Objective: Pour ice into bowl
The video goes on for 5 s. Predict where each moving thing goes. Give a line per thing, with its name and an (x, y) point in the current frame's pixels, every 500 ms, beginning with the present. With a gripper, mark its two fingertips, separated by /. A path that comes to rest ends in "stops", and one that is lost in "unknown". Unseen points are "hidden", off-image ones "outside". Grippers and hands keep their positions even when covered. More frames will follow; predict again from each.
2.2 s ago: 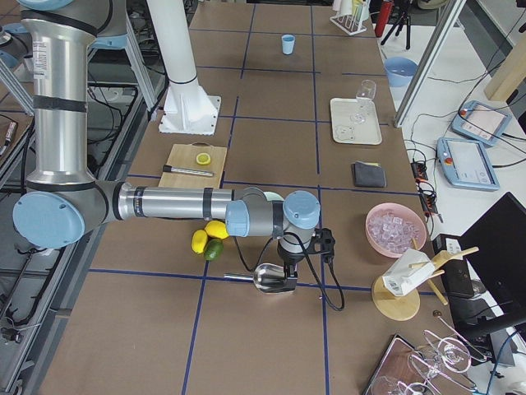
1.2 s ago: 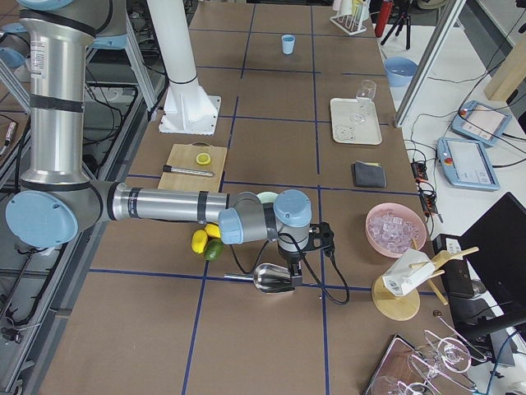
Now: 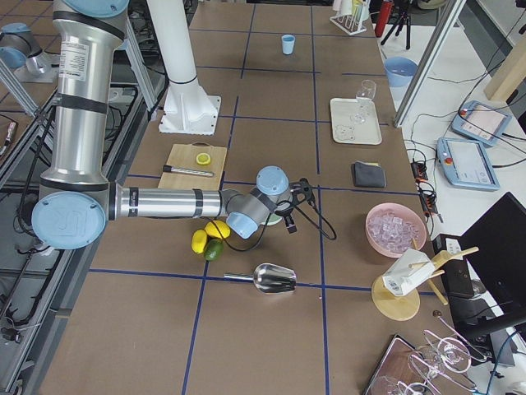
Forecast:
light green bowl: (267, 208) hidden hidden hidden hidden (293, 102) (290, 100) (288, 98) stops
robot's right gripper: (284, 206)/(292, 227) (272, 213)/(277, 228) (272, 218)/(273, 219) (287, 189)/(287, 190) (295, 140)/(295, 141) (292, 113)/(292, 113) (288, 110)/(288, 110) (287, 105)/(288, 111) (304, 97)/(305, 111) (325, 118)/(333, 133) (339, 176)/(354, 195)

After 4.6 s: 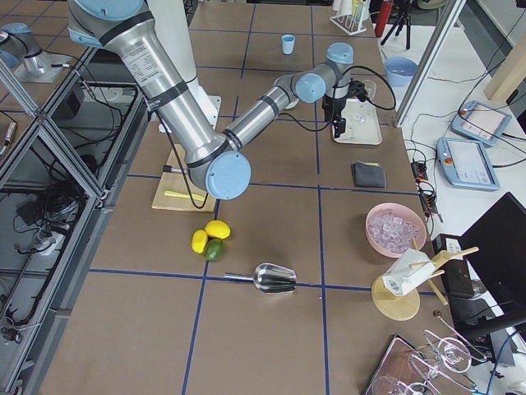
robot's left gripper: outside outside outside (308, 1)/(302, 9) (295, 12)/(291, 20) (286, 24)/(284, 31) (283, 28)/(281, 36) (281, 37)/(280, 45) (282, 42)/(281, 50) (286, 41)/(285, 50) (289, 41)/(289, 50)
robot's right gripper: (327, 123)/(336, 138) (339, 184)/(354, 203) (319, 228)/(332, 253) (312, 234)/(324, 260) stops

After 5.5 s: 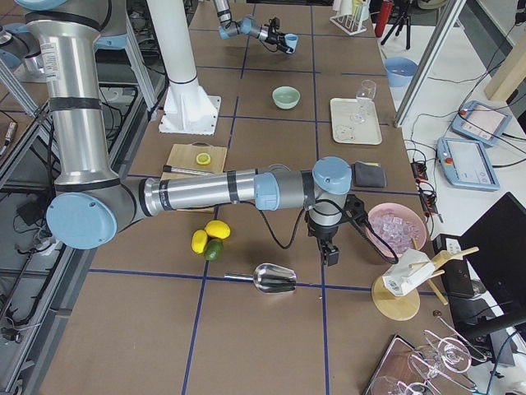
light blue cup: (290, 44) (291, 44) (292, 44) (295, 44) (299, 44) (297, 53) (294, 65) (293, 72) stops
robot's left gripper: (291, 44)/(292, 52) (292, 44)/(293, 52) (293, 47)/(293, 53) (299, 42)/(296, 50) (306, 45)/(301, 55) (310, 57)/(305, 68) (304, 67)/(299, 80) (301, 70)/(295, 82) stops
robot's right gripper: (312, 237)/(325, 262) (312, 237)/(325, 262) (312, 237)/(325, 263) (312, 238)/(324, 264) (308, 243)/(319, 270) (301, 249)/(308, 277) stops

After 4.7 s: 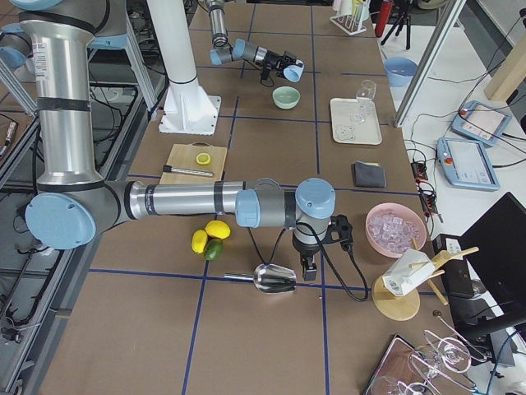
light blue cup: (293, 72) (293, 75) (293, 75) (293, 76) (292, 72) (291, 66) (290, 60) (287, 57) (290, 55) (293, 47) (295, 38)
robot's left gripper: (302, 69)/(297, 78) (301, 72)/(297, 80) (300, 74)/(296, 81) (300, 75)/(296, 80) (300, 74)/(296, 80) (301, 64)/(298, 73) (300, 58)/(294, 72) (295, 59)/(288, 66) (296, 59)/(290, 63) (301, 49)/(298, 54) (300, 37)/(299, 42)

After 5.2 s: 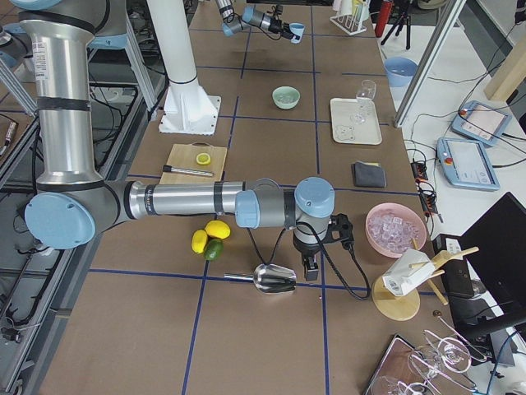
light blue cup: (296, 33) (295, 35) (293, 37) (291, 41) (289, 44) stops
robot's left gripper: (298, 35)/(298, 40) (298, 32)/(298, 38) (295, 39)/(295, 45) (293, 44)/(292, 50) (291, 44)/(291, 51) (291, 39)/(290, 47) (292, 30)/(290, 37) (302, 19)/(298, 28) outside/(308, 6) outside outside
robot's right gripper: (302, 246)/(308, 275) (303, 246)/(308, 275) (303, 246)/(308, 275) (302, 246)/(308, 275) (302, 247)/(308, 275) (303, 246)/(308, 275) (303, 246)/(309, 275) (305, 244)/(311, 273) (312, 238)/(320, 266) (319, 229)/(329, 256) (325, 202)/(338, 225)

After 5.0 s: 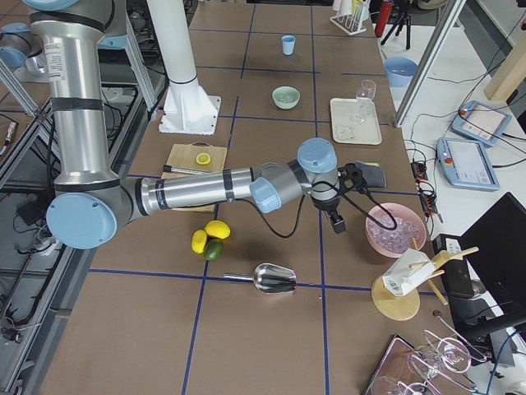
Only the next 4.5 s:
light green bowl: (286, 97) (286, 97) (286, 97) (286, 97) (286, 97) (286, 97) (287, 97) (288, 96) (293, 102) (305, 125)
robot's right gripper: (324, 205)/(337, 228) (326, 151)/(339, 171) (314, 112)/(324, 130) (300, 97)/(305, 113) (293, 94)/(295, 107) (288, 99)/(290, 110) (287, 104)/(288, 109) (288, 104)/(288, 104) (295, 107)/(295, 108) (312, 126)/(312, 127)

